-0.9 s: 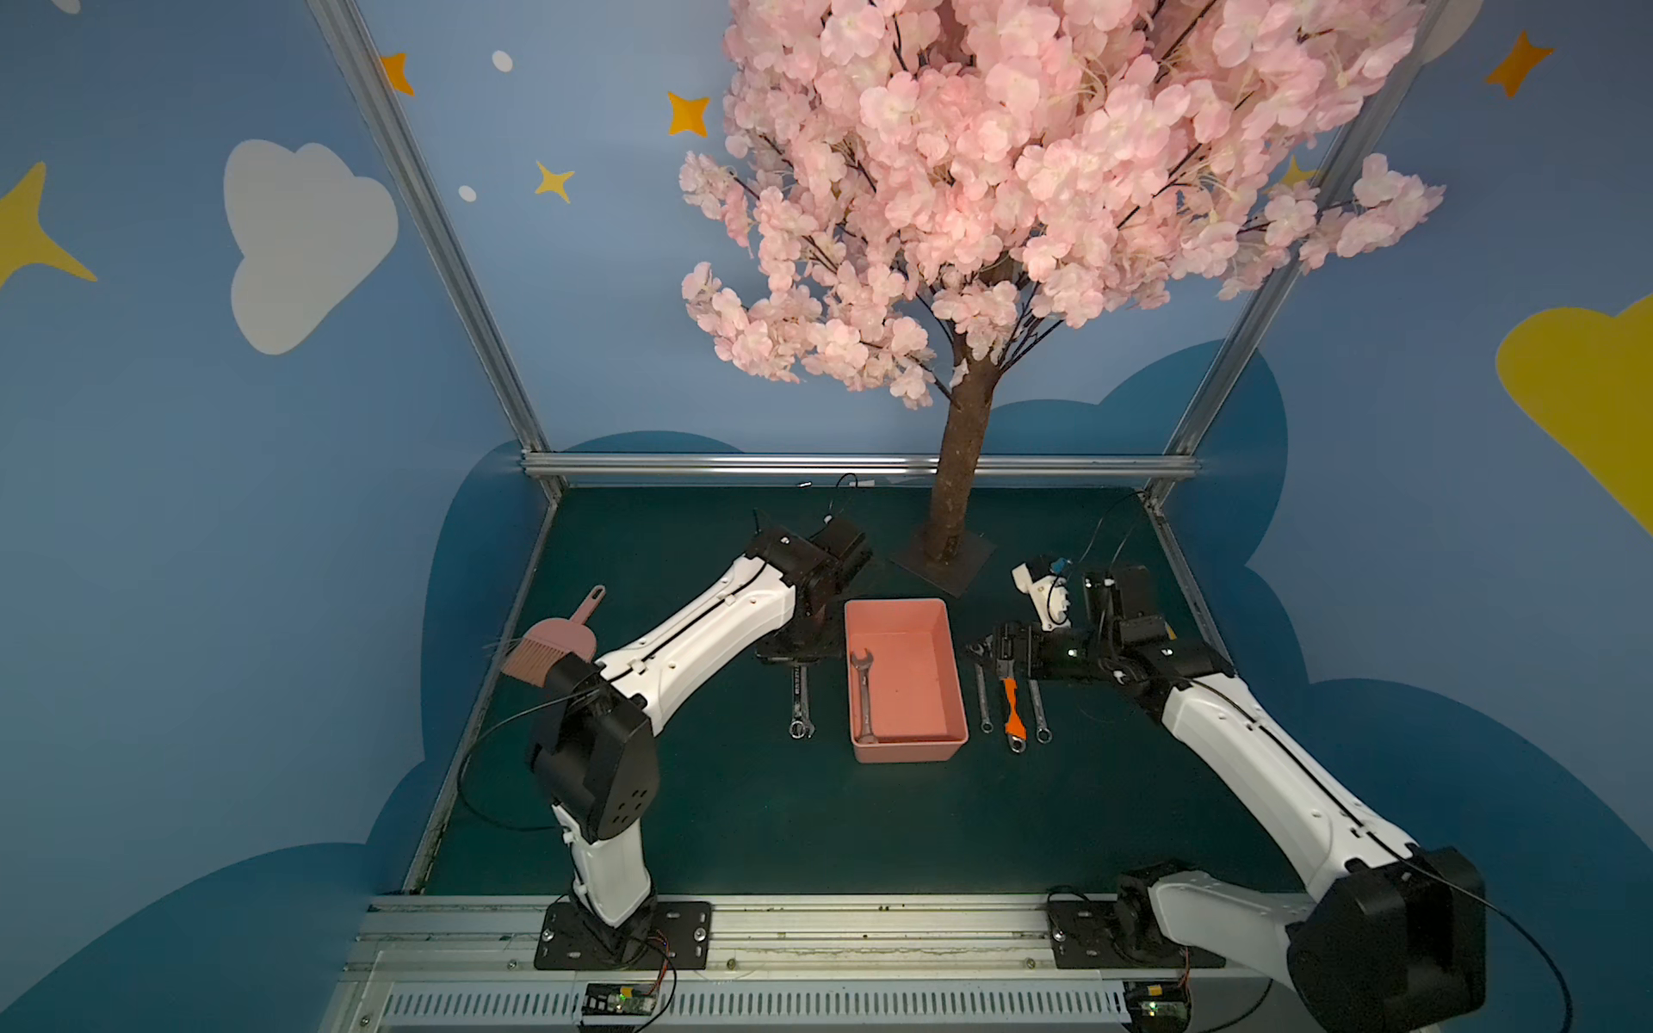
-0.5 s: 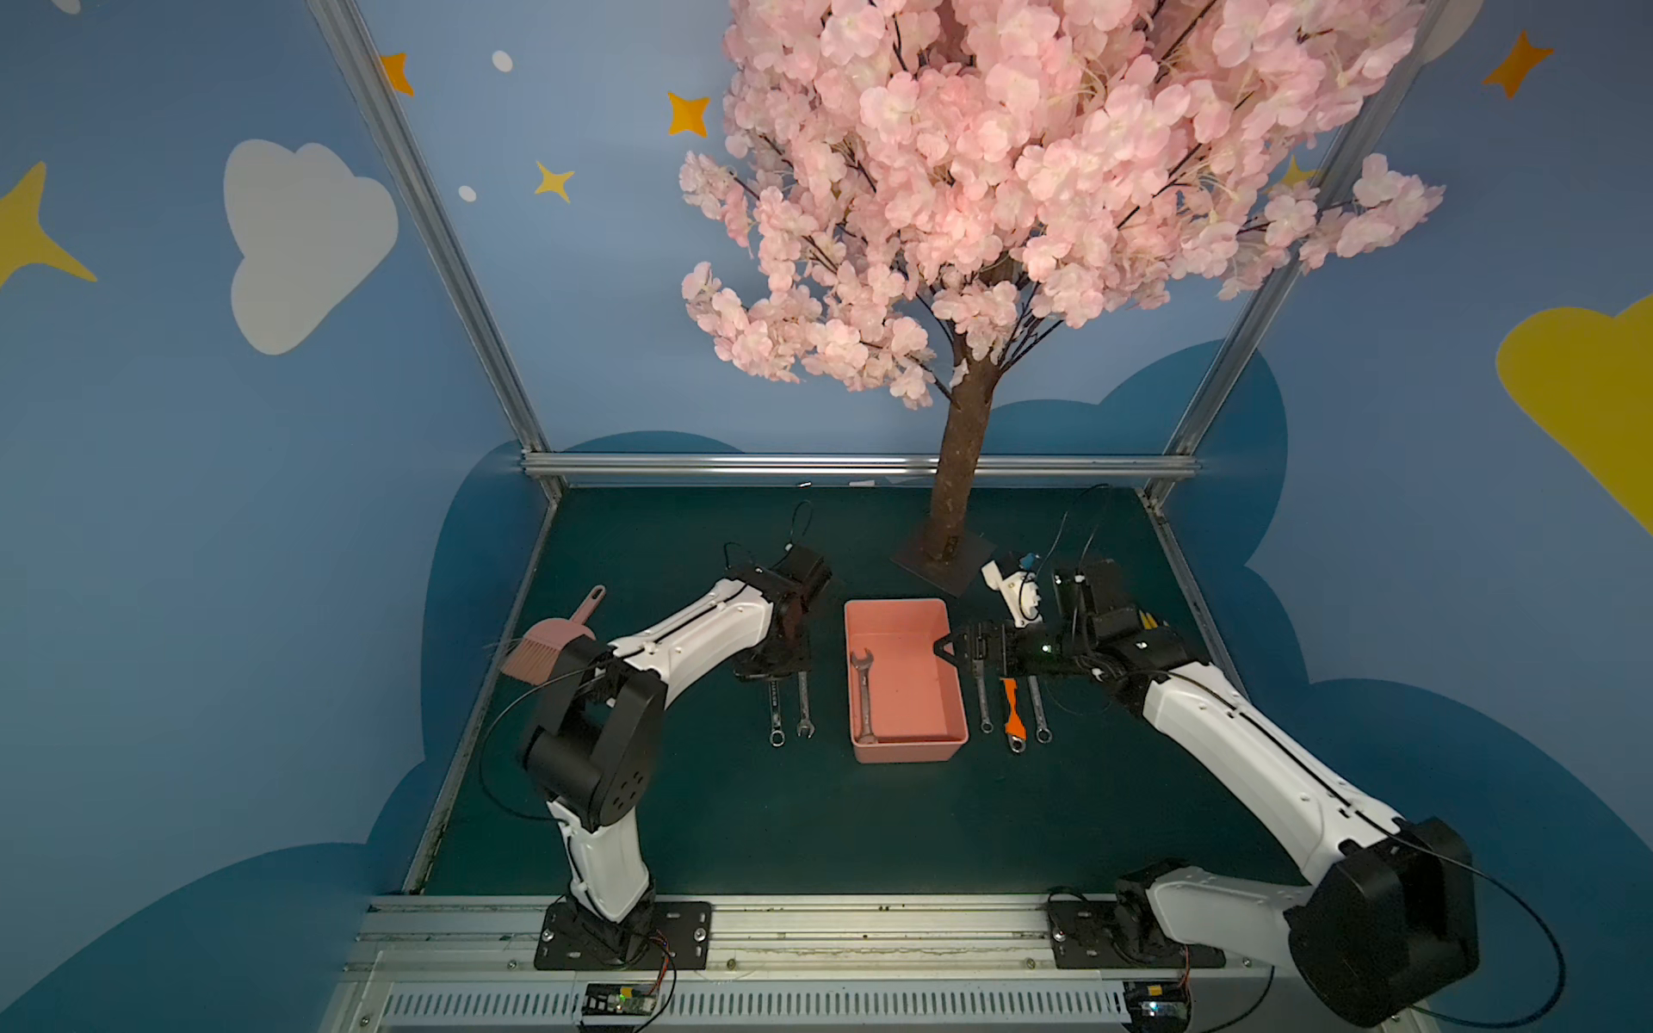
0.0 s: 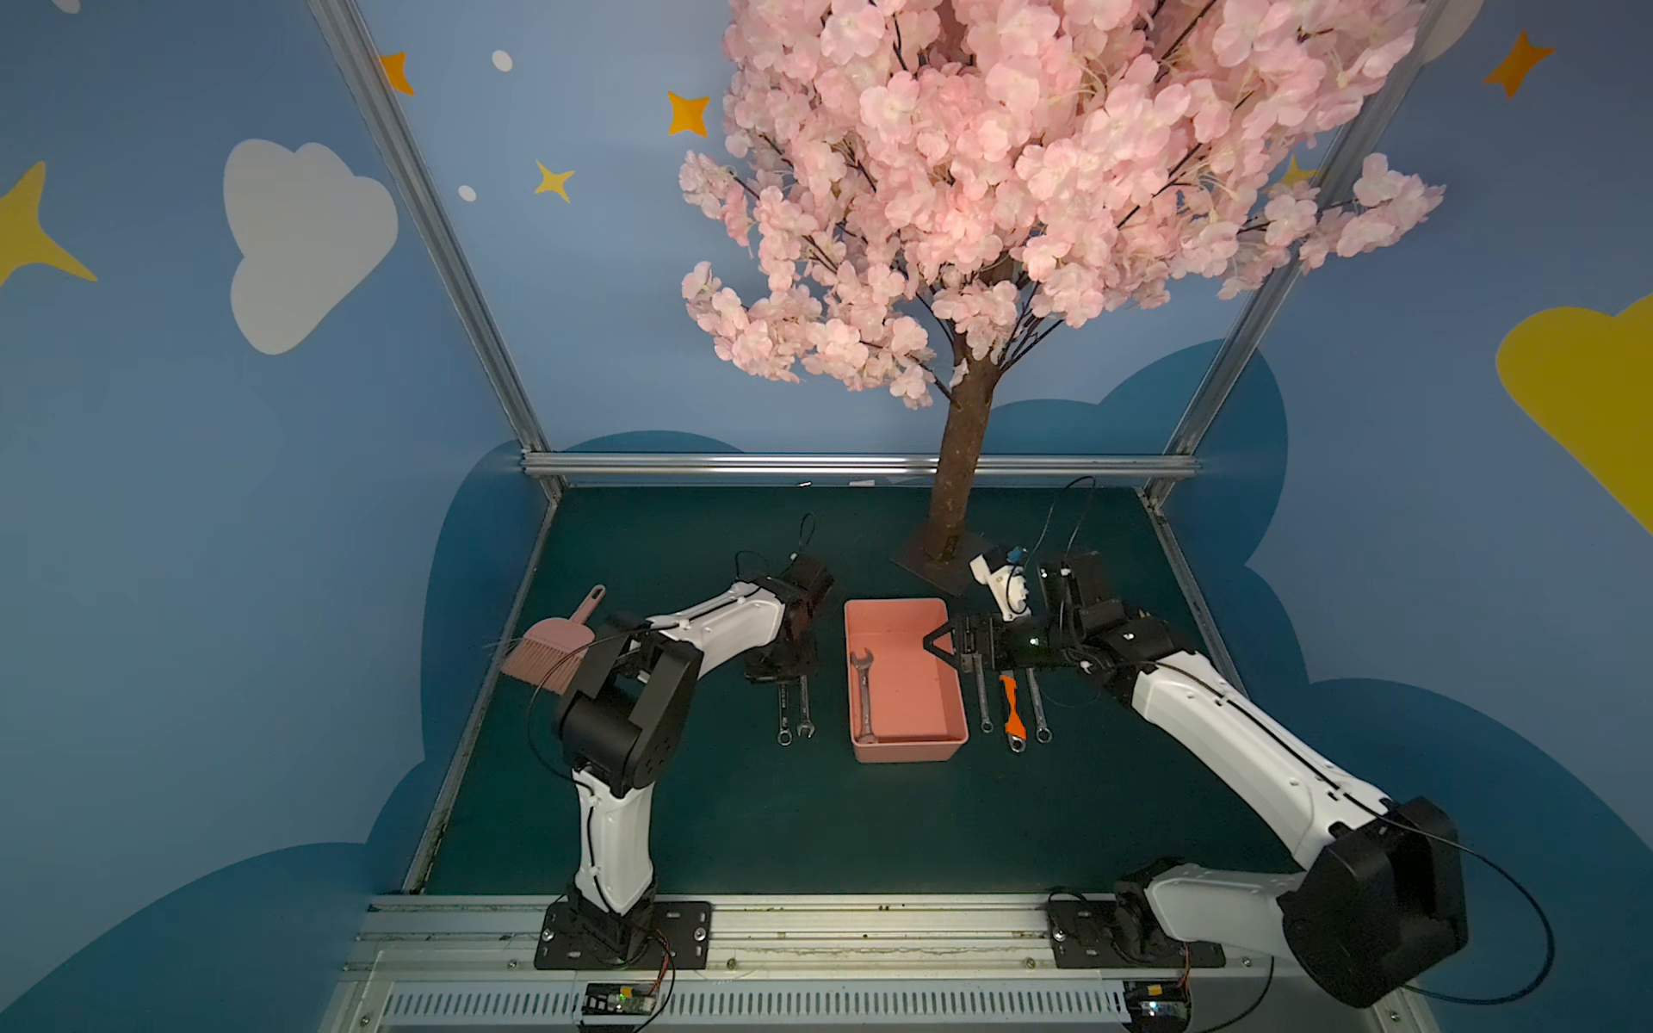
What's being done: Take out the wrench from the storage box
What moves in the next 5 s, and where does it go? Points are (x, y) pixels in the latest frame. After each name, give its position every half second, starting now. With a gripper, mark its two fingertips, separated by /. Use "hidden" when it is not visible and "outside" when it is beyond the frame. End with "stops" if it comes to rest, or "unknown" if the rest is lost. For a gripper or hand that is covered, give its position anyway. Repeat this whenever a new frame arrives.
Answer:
large silver open-end wrench: (865, 695) (865, 695) (865, 695) (865, 695) (865, 695) (864, 697) (869, 697) (874, 697) (879, 692) (876, 670) (816, 666)
robot's left gripper: (783, 676)/(786, 676) (772, 675)/(790, 674) (808, 639)/(837, 638) (868, 667)/(897, 667) (861, 684)/(888, 685) (859, 690)/(885, 691) (868, 689)/(888, 689) (878, 691)/(881, 691) (878, 685)/(882, 686) (881, 655)/(885, 655) (810, 654)/(814, 654)
robot's right gripper: (925, 643)/(966, 639) (924, 642)/(965, 639) (935, 631)/(977, 629) (973, 627)/(1020, 628) (981, 632)/(1028, 632) (982, 633)/(1030, 633) (982, 633)/(1030, 634) (982, 634)/(1030, 635) (982, 635)/(1029, 636) (975, 636)/(1019, 637) (952, 636)/(990, 631)

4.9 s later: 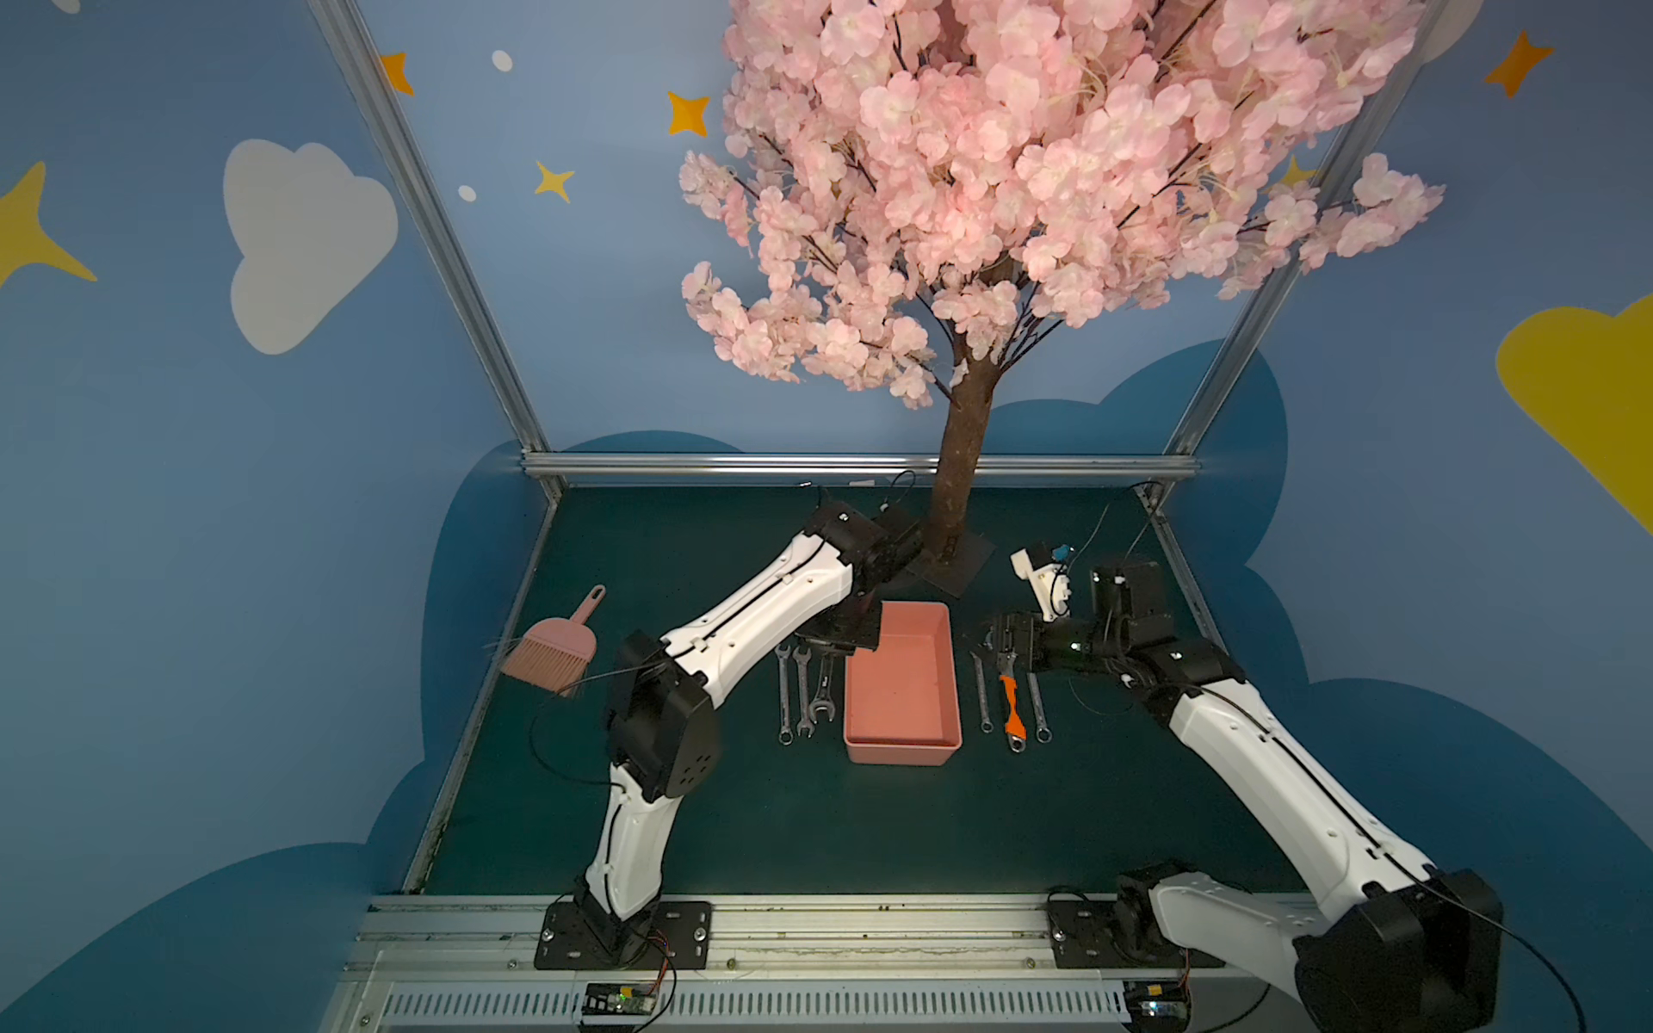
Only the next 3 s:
large silver open-end wrench: (826, 661) (752, 695) stops
robot's left gripper: (826, 648)/(831, 649) (753, 681)/(757, 681) (767, 682)/(771, 682) (769, 681)/(769, 681) (747, 658)/(779, 660) (670, 641)/(729, 637) (634, 610)/(697, 604)
robot's right gripper: (957, 634)/(995, 630) (927, 641)/(965, 633) (917, 639)/(958, 631) (916, 637)/(956, 629) (931, 619)/(975, 611) (1032, 621)/(1092, 626) (1087, 607)/(1149, 626)

